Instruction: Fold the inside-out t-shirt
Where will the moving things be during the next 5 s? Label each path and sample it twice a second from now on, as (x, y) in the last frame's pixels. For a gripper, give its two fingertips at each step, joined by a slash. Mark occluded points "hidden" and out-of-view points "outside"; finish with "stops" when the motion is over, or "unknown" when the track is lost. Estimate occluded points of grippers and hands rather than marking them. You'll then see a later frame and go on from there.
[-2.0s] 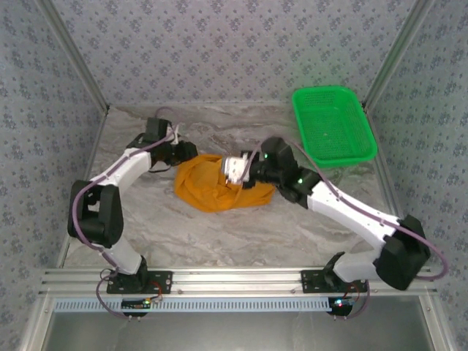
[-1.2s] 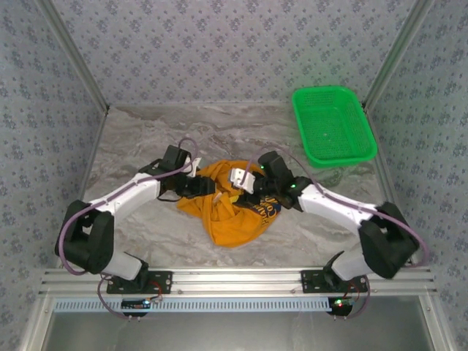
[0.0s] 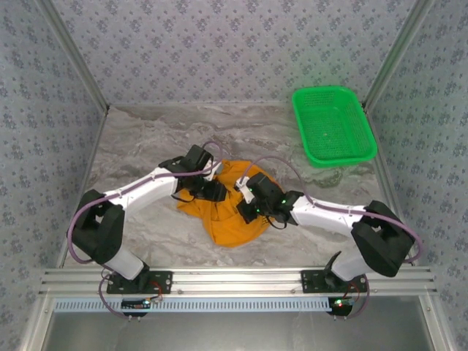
robot's left gripper: (214, 196)/(223, 197) (212, 196)/(221, 198) (211, 198)/(219, 199) (210, 194)/(216, 195) (207, 198)/(216, 199) (204, 198)/(213, 199) (212, 192)/(213, 192) (208, 195)/(217, 196) (214, 194)/(223, 194) (217, 187)/(225, 187) (230, 193)/(230, 192)
robot's right gripper: (239, 207)/(239, 207) (241, 199)/(241, 199) (241, 200)/(241, 200) (243, 201)/(243, 201) (242, 202)/(245, 201) (239, 204)/(246, 202) (248, 195)/(248, 195) (257, 193)/(257, 193) stops

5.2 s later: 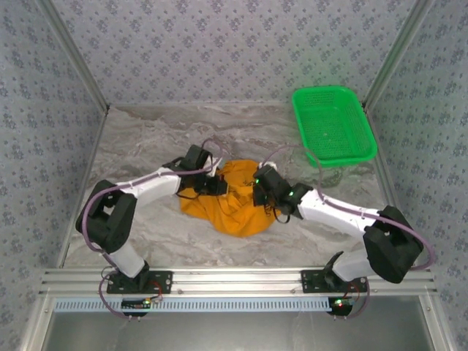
orange t-shirt: (232, 197) (235, 127) (246, 150) (238, 139) (230, 132) (224, 148) (227, 152) (232, 157) (237, 164) (237, 166) (235, 168)
robot's left gripper: (226, 190)/(226, 190) (195, 100)/(195, 100) (188, 115)/(188, 115) (187, 75)/(187, 75) (180, 38)/(181, 38) (195, 194)/(206, 199) (197, 176)/(214, 177) (204, 186)/(206, 185) (210, 181)/(223, 179) (218, 189)/(218, 189) (210, 200)/(221, 201)
robot's right gripper: (260, 190)/(260, 190) (279, 89)/(280, 89) (299, 100)/(299, 100) (268, 65)/(268, 65) (278, 27)/(279, 27) (272, 190)/(280, 189) (254, 175)/(267, 172) (263, 198)/(263, 198) (242, 175)/(252, 173) (260, 162)/(261, 162) (257, 166)/(265, 165)

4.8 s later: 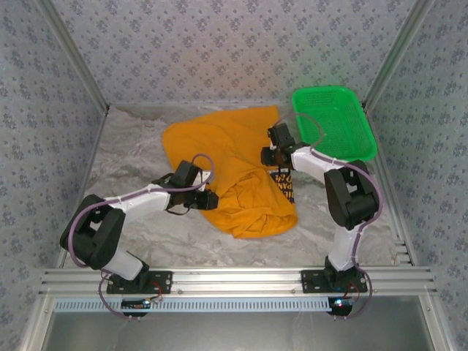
orange t-shirt: (235, 168) (235, 169) (235, 169) (235, 170) (235, 170) (235, 170) (235, 170) (235, 170) (237, 178) (238, 184) (241, 188)
robot's left gripper: (213, 203)/(218, 203) (218, 177)/(229, 181) (226, 183)/(226, 183) (216, 182)/(216, 182) (213, 188)/(218, 187) (211, 188)/(219, 188) (218, 193)/(227, 193) (215, 199)/(224, 196) (220, 182)/(229, 181) (225, 181)/(226, 181) (209, 164)/(209, 164)
robot's right gripper: (265, 157)/(272, 158) (242, 185)/(249, 183) (235, 190)/(239, 187) (236, 208)/(236, 208) (240, 206)/(240, 205) (256, 186)/(257, 184) (251, 196)/(252, 183) (235, 198)/(235, 192) (234, 204)/(234, 203) (239, 237)/(239, 236) (245, 227)/(245, 226)

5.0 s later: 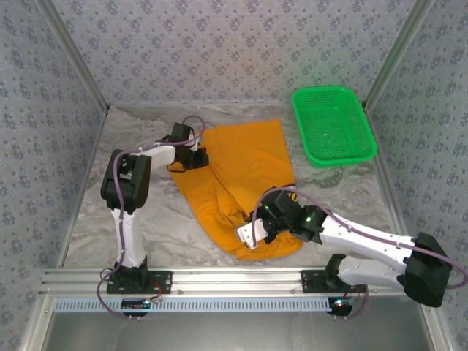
robot's left gripper: (208, 164)/(208, 164) (210, 172)/(216, 170) (227, 208)/(236, 209) (247, 196)/(248, 196) (245, 192)/(245, 192) (241, 197)/(241, 197) (217, 200)/(219, 200) (214, 200)/(222, 201) (233, 209)/(240, 209) (240, 214)/(240, 214) (243, 213)/(243, 213)
robot's right gripper: (245, 227)/(245, 226) (247, 214)/(247, 202) (252, 198)/(252, 198) (259, 182)/(263, 178) (250, 200)/(252, 188) (248, 196)/(248, 195) (243, 192)/(245, 183) (261, 169)/(285, 159) (247, 208)/(259, 203) (263, 193)/(269, 192) (254, 209)/(261, 198)

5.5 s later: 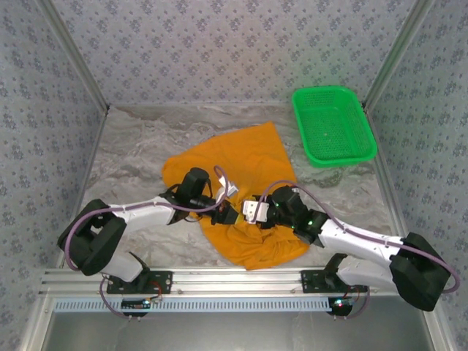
robot's left gripper: (244, 219)/(244, 219) (232, 197)/(233, 197) (225, 191)/(232, 193) (226, 206)/(236, 209) (231, 194)/(231, 194) (237, 205)/(237, 205) (238, 214)/(238, 214) (221, 204)/(225, 209) (217, 203)/(225, 213) (229, 195)/(242, 206) (228, 186)/(233, 190)
robot's right gripper: (248, 211)/(249, 201) (248, 201)/(248, 200) (241, 209)/(243, 198) (247, 201)/(248, 201) (262, 195)/(265, 193) (253, 199)/(255, 191) (242, 209)/(242, 208) (242, 198)/(242, 197) (241, 190)/(241, 189) (241, 185)/(241, 185) (247, 188)/(247, 188)

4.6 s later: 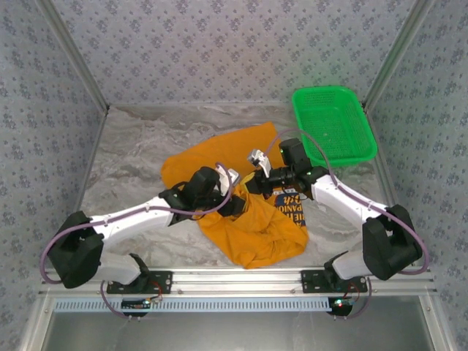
robot's left gripper: (234, 194)/(244, 202) (223, 182)/(230, 186) (227, 184)/(236, 194) (223, 176)/(230, 187) (235, 178)/(235, 178) (236, 172)/(236, 172) (238, 179)/(238, 179) (230, 171)/(230, 171) (229, 175)/(229, 175) (226, 175)/(226, 175) (221, 185)/(221, 185)
robot's right gripper: (241, 186)/(241, 185) (246, 186)/(246, 186) (241, 179)/(241, 179) (240, 179)/(241, 179) (239, 181)/(241, 178) (237, 201)/(238, 189) (231, 205)/(232, 193) (229, 207)/(229, 206) (227, 199)/(227, 198) (206, 251)/(200, 244) (227, 219)/(221, 204)

